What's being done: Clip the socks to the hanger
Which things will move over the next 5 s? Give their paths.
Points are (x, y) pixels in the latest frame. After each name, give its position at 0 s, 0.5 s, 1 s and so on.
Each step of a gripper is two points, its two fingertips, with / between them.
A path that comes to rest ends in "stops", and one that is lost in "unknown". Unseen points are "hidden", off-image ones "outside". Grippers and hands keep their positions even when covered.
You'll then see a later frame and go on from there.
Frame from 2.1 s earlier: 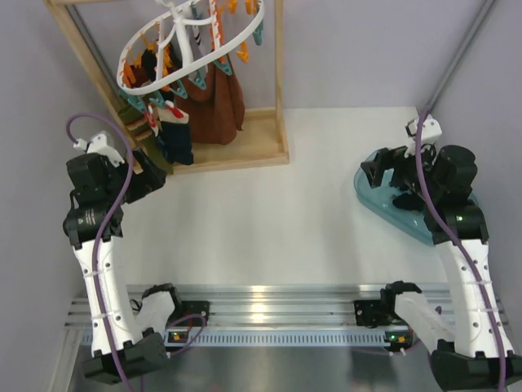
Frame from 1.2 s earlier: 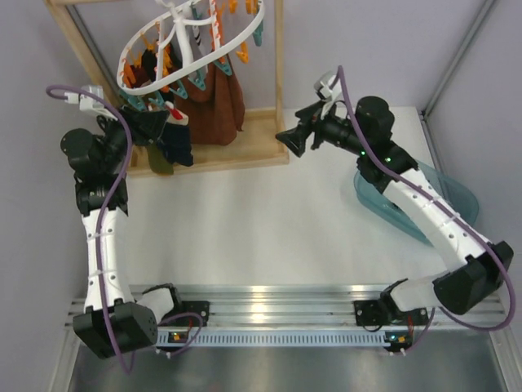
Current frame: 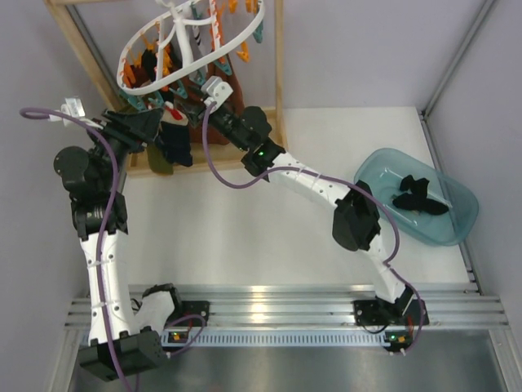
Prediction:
robot's left gripper: (149, 114)/(160, 107) (149, 110)/(158, 101) (158, 100)/(166, 94) (164, 93)/(167, 89) (165, 87)/(165, 87) (169, 87)/(169, 87) (170, 86)/(170, 86) (170, 86)/(170, 86) (168, 92)/(174, 88) stops
robot's right gripper: (175, 99)/(186, 87) (180, 100)/(183, 96) (174, 104)/(178, 100) (175, 104)/(178, 100) (175, 113)/(185, 99) (176, 107)/(184, 94) (173, 109)/(179, 100) (172, 106)/(176, 99) (174, 100)/(177, 96) stops

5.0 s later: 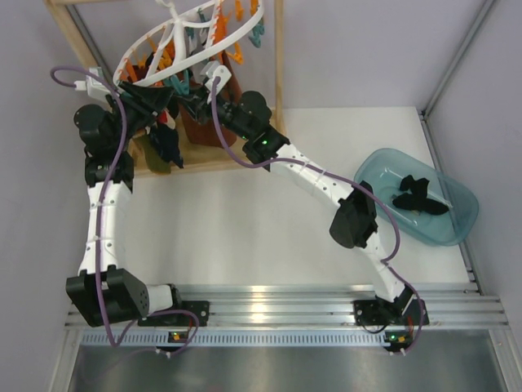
robot's left gripper: (167, 95)/(173, 87) (163, 97)/(170, 90) (166, 94)/(172, 87) (164, 86)/(170, 80) (167, 86)/(174, 80) (173, 86)/(178, 80) (175, 83)/(176, 81) (174, 83)/(176, 81) stops
robot's right gripper: (172, 96)/(175, 93) (172, 99)/(175, 96) (173, 101)/(176, 97) (173, 101)/(176, 97) (173, 101)/(176, 97) (173, 102)/(175, 98) (173, 128)/(186, 107) (255, 145)/(275, 125) (404, 174)/(430, 173) (418, 201)/(434, 203) (433, 199)/(451, 208)

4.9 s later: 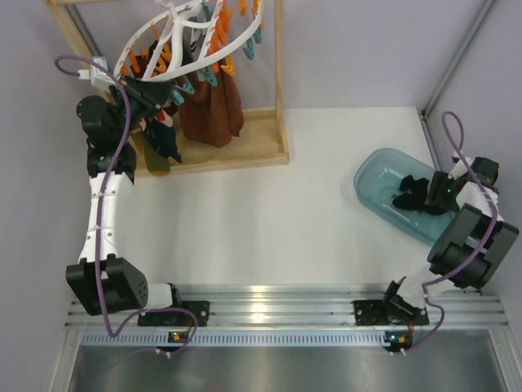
long black sock: (420, 204) (420, 204) (421, 204) (419, 199) (390, 155) (312, 130) (285, 139) (324, 163) (386, 189) stops
robot's right gripper: (426, 202)/(444, 207) (437, 200)/(449, 214) (435, 201)/(447, 216) (437, 197)/(438, 197) (420, 124)/(421, 124) (299, 113)/(299, 112) (273, 112)/(273, 111) (336, 138)/(337, 138) (394, 174)/(395, 175) (395, 182)/(408, 201) (387, 166)/(408, 162)

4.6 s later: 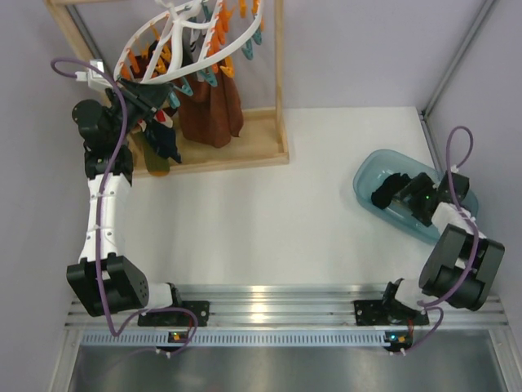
long black sock: (388, 190) (386, 193) (383, 195) (381, 194) (362, 160) (304, 114) (233, 116) (207, 105) (194, 108) (193, 114) (192, 119)
robot's right gripper: (396, 194)/(413, 213) (376, 167)/(389, 157) (373, 196)/(377, 182) (373, 203)/(373, 200) (374, 142)/(374, 141) (297, 108)/(297, 108) (225, 106)/(226, 106) (203, 93)/(204, 93) (188, 97)/(189, 97) (188, 105)/(189, 105) (188, 109)/(189, 110)

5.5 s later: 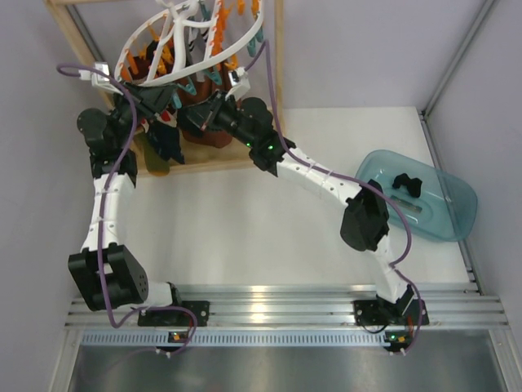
long black sock: (188, 121) (186, 109) (185, 109) (183, 112) (171, 131) (190, 121) (189, 130) (178, 125) (165, 125) stops
robot's left gripper: (174, 85)/(176, 85) (175, 87)/(177, 86) (175, 86)/(177, 86) (178, 90)/(185, 89) (174, 90)/(180, 87) (169, 92)/(176, 90) (167, 97)/(173, 95) (163, 97)/(169, 95) (164, 85)/(170, 81) (160, 89)/(167, 84) (166, 91)/(169, 88)
robot's right gripper: (181, 110)/(182, 111) (180, 99)/(180, 99) (179, 98)/(180, 98) (178, 97)/(180, 98) (189, 125)/(200, 124) (189, 108)/(201, 95) (181, 96)/(193, 82) (182, 92)/(185, 88) (176, 97)/(179, 94) stops

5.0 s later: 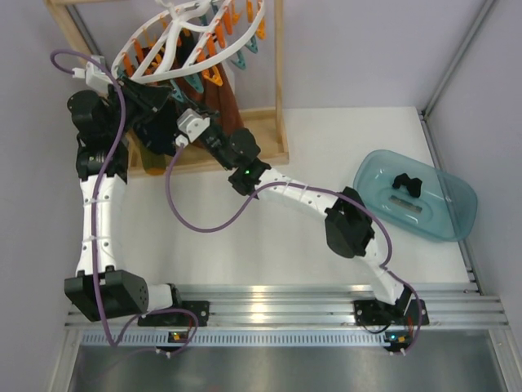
long black sock: (162, 124) (168, 122) (169, 121) (169, 121) (173, 118) (168, 124) (171, 121) stops
robot's left gripper: (167, 90)/(169, 88) (169, 83)/(169, 83) (171, 85)/(171, 84) (169, 85)/(171, 83) (172, 92)/(178, 88) (170, 87)/(176, 83) (168, 88)/(177, 84) (167, 83)/(176, 78) (174, 82)/(182, 78) (176, 82)/(184, 78) (179, 76)/(181, 75)
robot's right gripper: (174, 99)/(179, 94) (180, 99)/(189, 87) (176, 94)/(185, 83) (176, 93)/(178, 90) (176, 91)/(178, 88) (178, 96)/(180, 94) (177, 95)/(179, 93) (177, 96)/(179, 93) (178, 95)/(180, 93) stops

